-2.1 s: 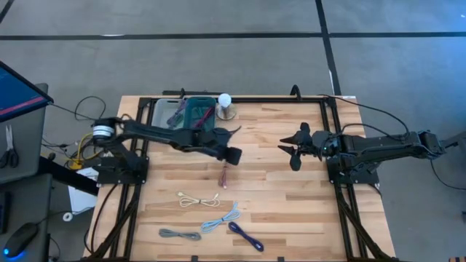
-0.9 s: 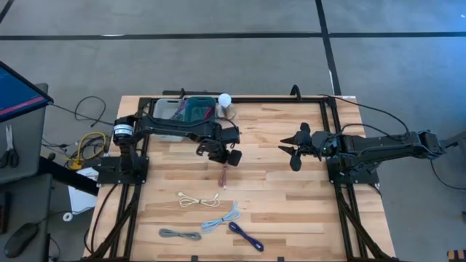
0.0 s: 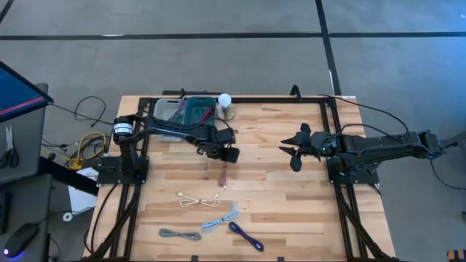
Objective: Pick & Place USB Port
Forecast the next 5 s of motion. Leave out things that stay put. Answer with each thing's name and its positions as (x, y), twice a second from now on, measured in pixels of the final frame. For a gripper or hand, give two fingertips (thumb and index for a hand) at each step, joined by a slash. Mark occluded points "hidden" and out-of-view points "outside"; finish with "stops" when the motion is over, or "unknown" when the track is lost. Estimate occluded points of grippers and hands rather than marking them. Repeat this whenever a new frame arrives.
pink coiled cable: (224, 171) (225, 171) (225, 171) (225, 170) (225, 169) (223, 154) (203, 125) (186, 119) (172, 119) (168, 121) (168, 121)
hand on the left: outside outside outside (427, 179)/(427, 184) (404, 6)/(400, 1) (407, 36)/(411, 40) outside outside (412, 61)/(408, 65) (436, 84)/(435, 87) outside
robot's left gripper: (222, 158)/(226, 160) (221, 160)/(225, 162) (225, 160)/(229, 161) (228, 161)/(228, 161) (232, 162)/(232, 162) (231, 146)/(231, 146) (207, 114)/(207, 114) (184, 93)/(184, 93) (170, 103)/(170, 103) (166, 110)/(166, 110) (165, 110)/(168, 111)

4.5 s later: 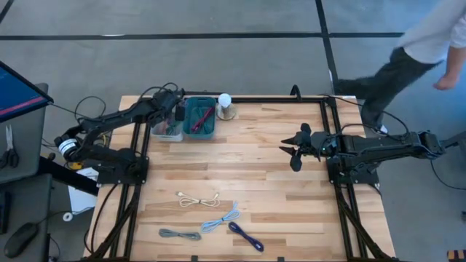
white coiled cable: (199, 201) (199, 201) (199, 201) (199, 201) (199, 201) (199, 201) (199, 201) (199, 201) (199, 201) (199, 201) (197, 186)
robot's left gripper: (166, 110)/(166, 110) (165, 110)/(168, 111) (182, 120)/(185, 122) (201, 142)/(202, 144) (206, 163)/(206, 165) (205, 181)/(205, 184) (204, 192)/(204, 196) (199, 199)/(199, 203) (195, 199)/(195, 203) (195, 199)/(195, 202) (196, 198)/(196, 198)
robot's right gripper: (279, 147)/(280, 142) (279, 147)/(280, 142) (279, 147)/(280, 142) (277, 145)/(278, 140) (275, 141)/(277, 136) stops

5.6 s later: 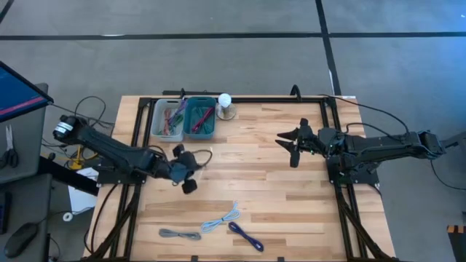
white coiled cable: (194, 157) (184, 130) (176, 108) (173, 111) (171, 114) (170, 117) stops
robot's left gripper: (202, 167)/(202, 167) (189, 132)/(189, 132) (170, 110)/(170, 110) (165, 116)/(165, 116) (164, 117)/(165, 117) (163, 115)/(167, 116) (178, 113)/(181, 114) (199, 132)/(199, 133) (203, 147)/(203, 148) (203, 174)/(202, 175) (193, 195)/(193, 195)

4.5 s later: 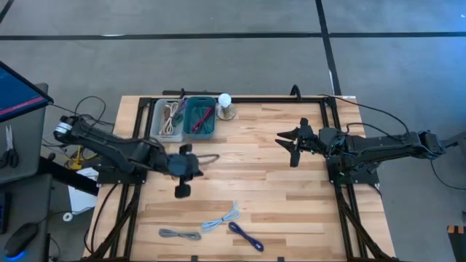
gray coiled cable: (180, 234) (180, 234) (180, 234) (180, 234) (180, 235) (181, 235) (184, 218) (190, 182) (197, 130) (199, 107) (202, 101)
robot's left gripper: (203, 174)/(202, 175) (193, 195)/(193, 195) (191, 217)/(191, 217) (192, 224)/(192, 229) (181, 228)/(182, 236) (184, 233)/(184, 238) (184, 232)/(184, 232) (195, 185)/(195, 185) (194, 130)/(195, 130) (199, 100)/(199, 100) (206, 94)/(206, 94)

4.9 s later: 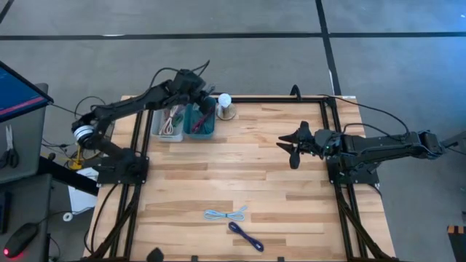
gray coiled cable: (202, 100) (201, 105) (201, 110) (201, 114) stops
robot's left gripper: (207, 94)/(207, 94) (207, 100)/(207, 100) (200, 115)/(200, 115) (199, 109)/(202, 111) (205, 101)/(208, 104) (203, 129)/(203, 131) (199, 167)/(199, 167) (186, 165)/(186, 165) stops
robot's right gripper: (276, 143)/(278, 138) (277, 144)/(278, 139) (277, 144)/(278, 139) (277, 144)/(278, 139) (277, 144)/(278, 139) (276, 142)/(277, 138) (275, 142)/(277, 137) (277, 160)/(276, 154) (270, 178)/(270, 172) (262, 202)/(264, 197) (247, 217)/(249, 212)

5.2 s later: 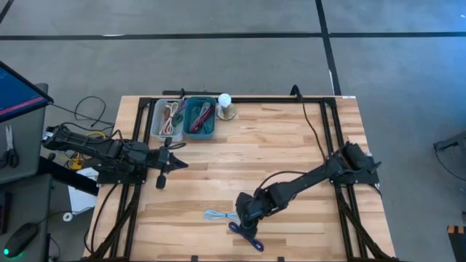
navy coiled cable: (246, 237) (246, 237) (246, 237) (244, 243) (242, 247) stops
robot's right gripper: (245, 222)/(247, 217) (244, 238)/(246, 233) (243, 235)/(246, 230) (245, 238)/(247, 234) (243, 243)/(243, 243) (239, 241)/(239, 241) (238, 247)/(238, 246) (236, 248)/(238, 242) (236, 251)/(239, 244) (236, 251)/(239, 244) (238, 248)/(238, 248)

